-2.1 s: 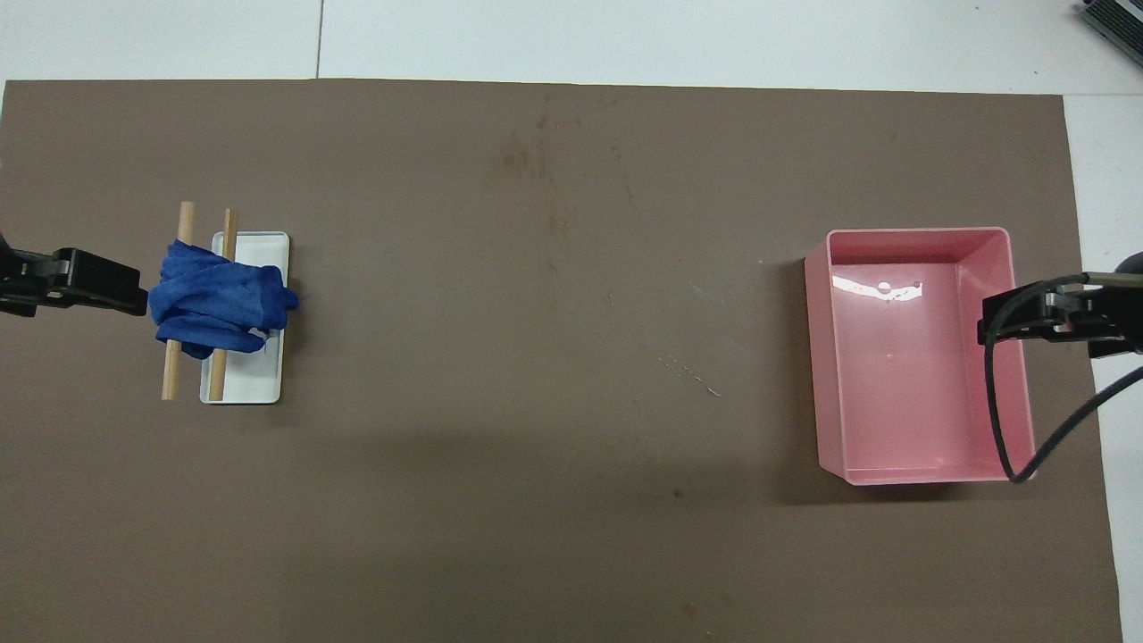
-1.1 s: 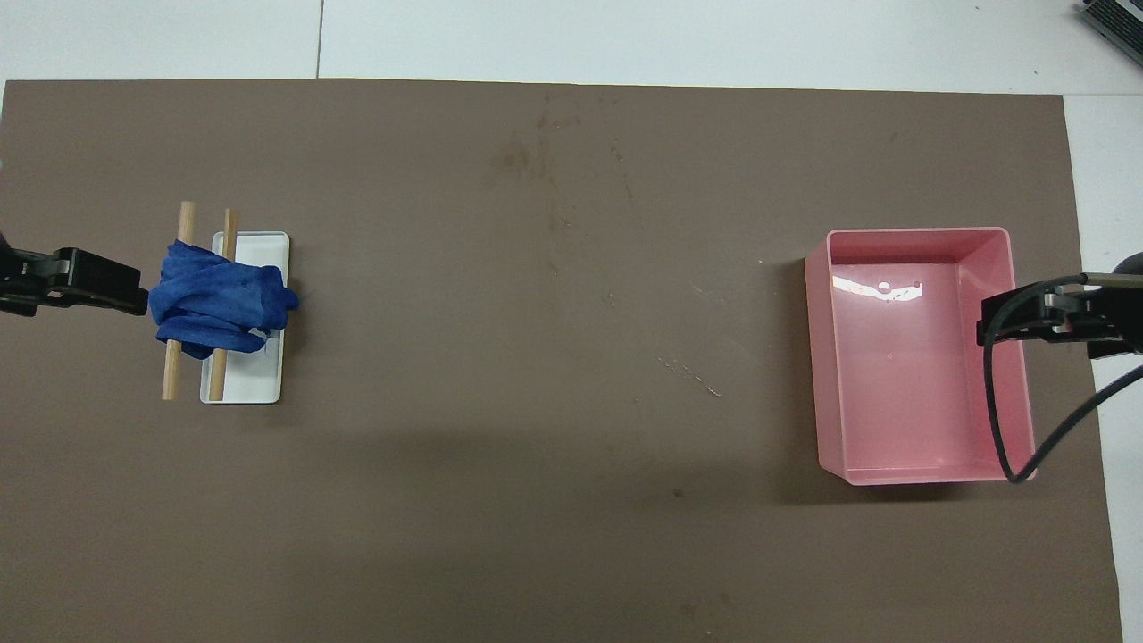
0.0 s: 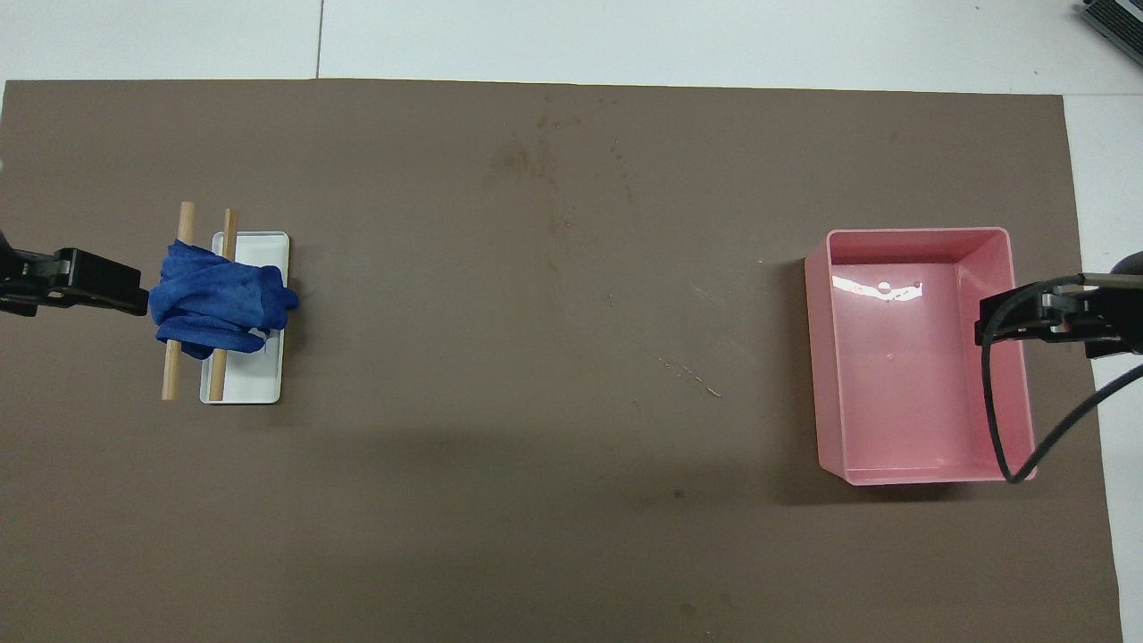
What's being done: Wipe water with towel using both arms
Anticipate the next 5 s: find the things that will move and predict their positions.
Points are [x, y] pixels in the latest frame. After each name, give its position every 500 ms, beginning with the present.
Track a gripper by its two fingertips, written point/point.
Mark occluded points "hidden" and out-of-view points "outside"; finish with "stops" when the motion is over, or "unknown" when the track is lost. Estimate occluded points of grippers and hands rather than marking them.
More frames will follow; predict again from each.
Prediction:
blue towel: [220, 300] [220, 300] [220, 300] [220, 300] [220, 300] [220, 300] [219, 299] [217, 297] [224, 304] [273, 308] [401, 301]
robot's left gripper: [139, 305]/[34, 308] [139, 305]/[34, 308] [152, 291]/[51, 294] [165, 290]/[68, 294] [179, 268]/[93, 274] [214, 275]/[139, 283] [215, 282]/[154, 289] [185, 281]/[172, 282] [161, 282]/[148, 284] [234, 280]/[224, 289] [358, 276]/[354, 291]
robot's right gripper: [1088, 345]/[983, 333] [1088, 339]/[983, 328] [1090, 339]/[984, 328] [1090, 334]/[985, 322] [1087, 331]/[981, 320] [1086, 331]/[981, 320] [1081, 331]/[975, 321] [1079, 331]/[974, 321] [1064, 336]/[959, 323] [970, 358]/[874, 329] [811, 383]/[735, 311]

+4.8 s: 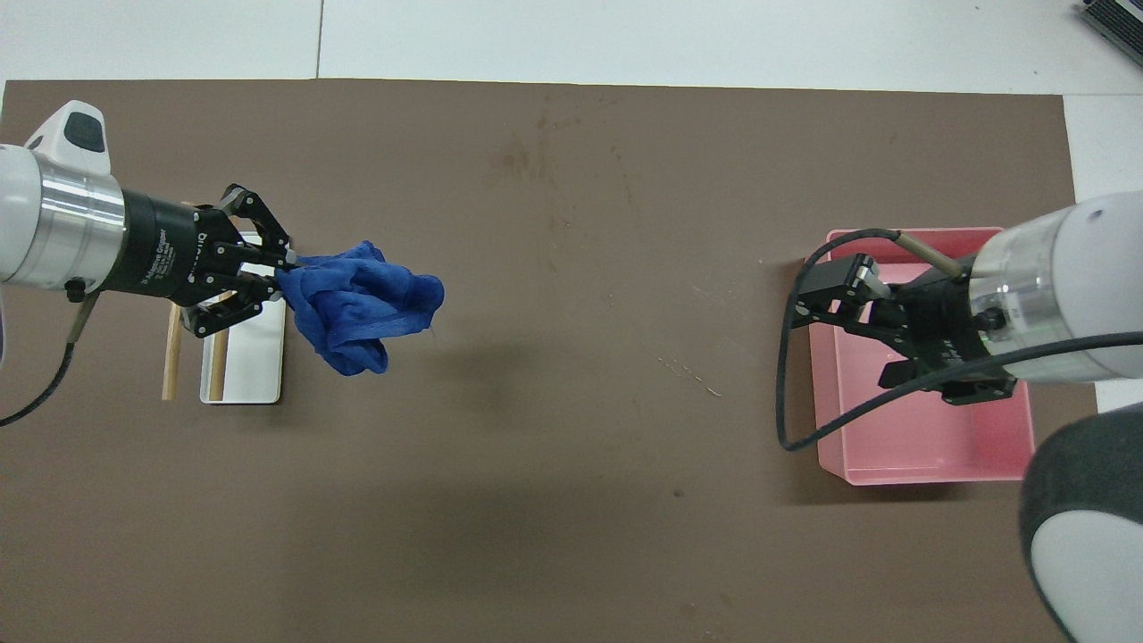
blue towel: [359, 304] [489, 296] [516, 291] [541, 312] [546, 314] [543, 314] [541, 356] [553, 419] [527, 455] [542, 446] [580, 414]
robot's left gripper: [310, 272]/[305, 286] [441, 270]/[440, 287] [480, 263]/[481, 280] [532, 290]/[532, 308] [540, 294]/[540, 313] [537, 288]/[538, 315] [466, 234]/[466, 342] [346, 178]/[331, 280] [267, 218]/[200, 275] [218, 301]/[120, 304] [173, 308]/[71, 306]
robot's right gripper: [875, 374]/[789, 318] [705, 379]/[660, 281] [618, 354]/[598, 255] [574, 352]/[557, 253] [554, 340]/[540, 263] [550, 319]/[542, 285] [541, 347]/[533, 320] [552, 428]/[538, 408] [525, 471]/[509, 459] [553, 461]/[535, 459] [591, 436]/[573, 437]

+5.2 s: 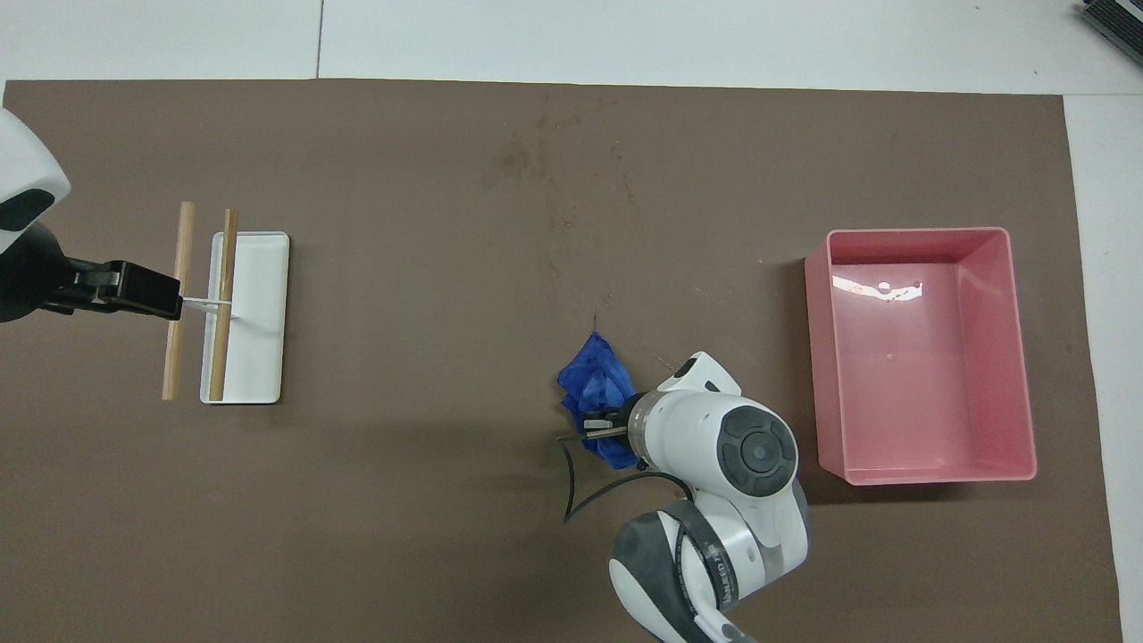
blue towel: [600, 395] [697, 334] [715, 310] [678, 299] [615, 303] [633, 299] [744, 302] [902, 311] [921, 366] [895, 404] [886, 411]
robot's right gripper: [618, 414]/[600, 415] [714, 354]/[698, 355] [733, 328]/[716, 327] [694, 315]/[678, 314] [622, 320]/[606, 318] [623, 310]/[605, 307] [756, 319]/[736, 313] [922, 323]/[904, 317] [923, 383]/[907, 376] [928, 414]/[894, 399] [974, 394]/[907, 378]

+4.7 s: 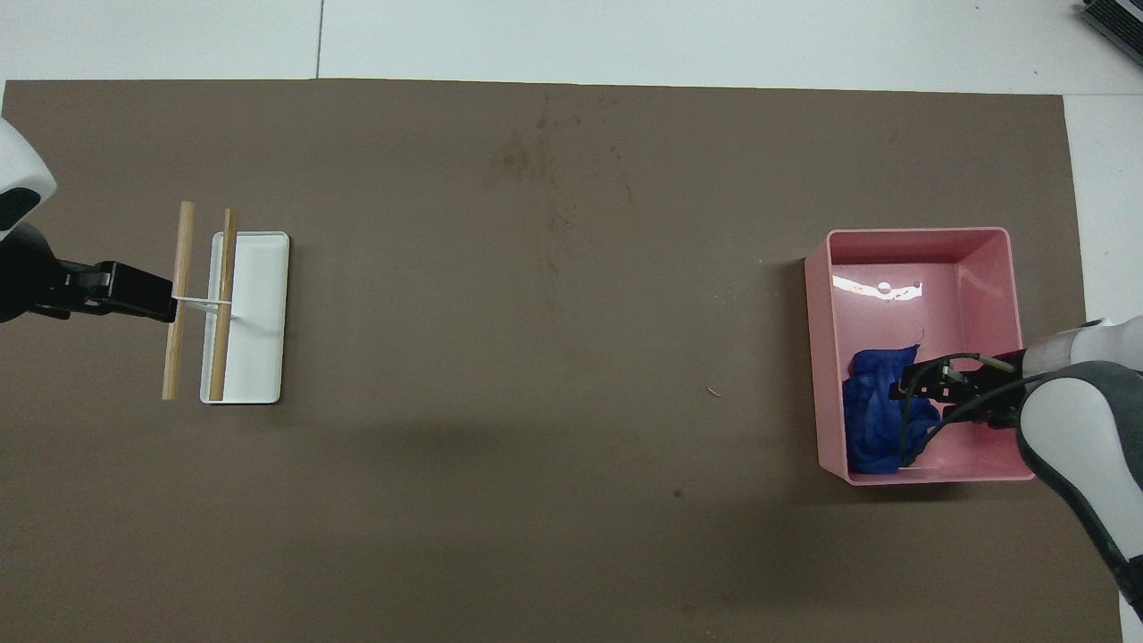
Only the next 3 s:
robot's right gripper: [944, 413]/[893, 392] [989, 390]/[916, 379] [992, 363]/[902, 354] [1044, 301]/[944, 287] [1101, 318]/[992, 302] [1106, 329]/[997, 313] [1098, 341]/[990, 327]

